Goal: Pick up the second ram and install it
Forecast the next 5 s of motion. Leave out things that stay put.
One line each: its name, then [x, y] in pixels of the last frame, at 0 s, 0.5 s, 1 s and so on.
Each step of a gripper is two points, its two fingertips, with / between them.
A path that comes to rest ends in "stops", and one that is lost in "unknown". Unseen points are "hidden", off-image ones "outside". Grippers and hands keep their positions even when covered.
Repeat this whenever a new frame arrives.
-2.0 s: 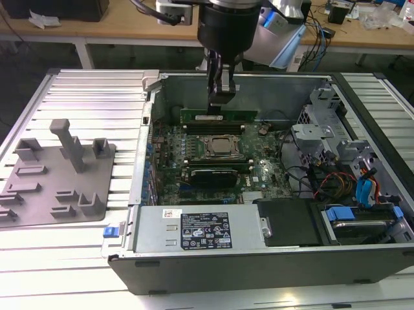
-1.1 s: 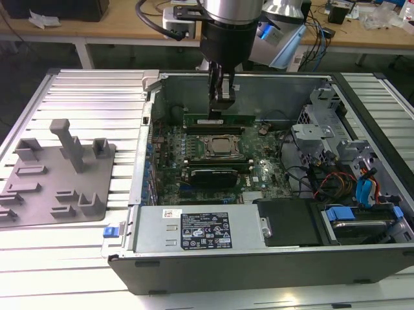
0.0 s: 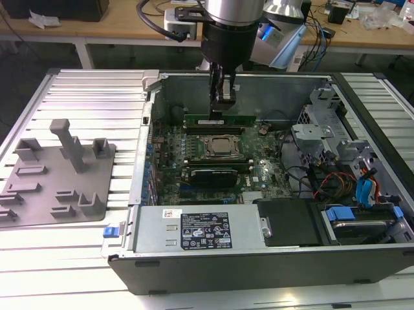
green RAM stick: [219, 121] [220, 123] [220, 127] [220, 134] [220, 140] [220, 145] [221, 149] [221, 152] [220, 154] stops
gripper: [212, 125]/[212, 125] [212, 125]/[212, 125] [212, 130]/[212, 130] [211, 139]/[211, 139] [213, 146]/[213, 146] [213, 151]/[213, 151] [213, 154]/[213, 154] [213, 157]/[213, 157] [212, 159]/[212, 159] [211, 161]/[211, 161] [211, 163]/[211, 163]

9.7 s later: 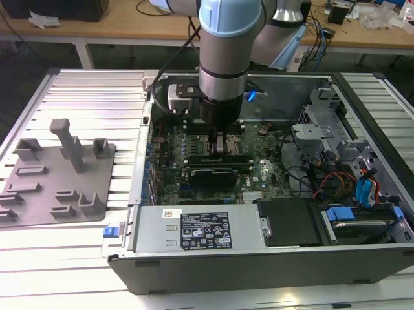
gripper: [211, 165]/[211, 165] [211, 166]/[211, 166] [211, 165]/[211, 168] [212, 160]/[212, 162] [212, 157]/[212, 159] [212, 158]/[212, 158] [219, 157]/[219, 157] [221, 157]/[221, 157] [221, 157]/[221, 157] [221, 157]/[221, 157] [231, 157]/[231, 157]

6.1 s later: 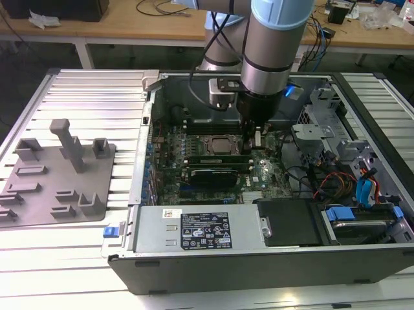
gripper: [243, 160]/[243, 160] [244, 161]/[244, 161] [244, 163]/[244, 163] [244, 164]/[244, 164] [244, 164]/[244, 164] [245, 159]/[245, 159] [231, 159]/[231, 159] [218, 160]/[218, 160] [211, 161]/[211, 161] [208, 163]/[208, 163] [208, 164]/[208, 164]

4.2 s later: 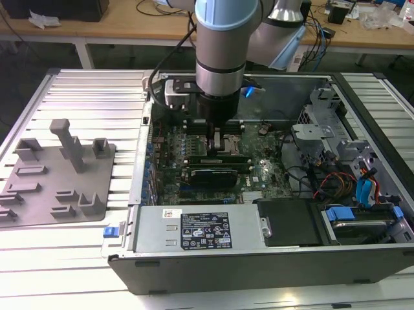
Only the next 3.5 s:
gripper: [209, 162]/[209, 162] [208, 163]/[208, 163] [208, 164]/[208, 164] [208, 165]/[208, 165] [208, 161]/[208, 161] [209, 156]/[209, 156] [214, 156]/[214, 156] [225, 155]/[225, 155]

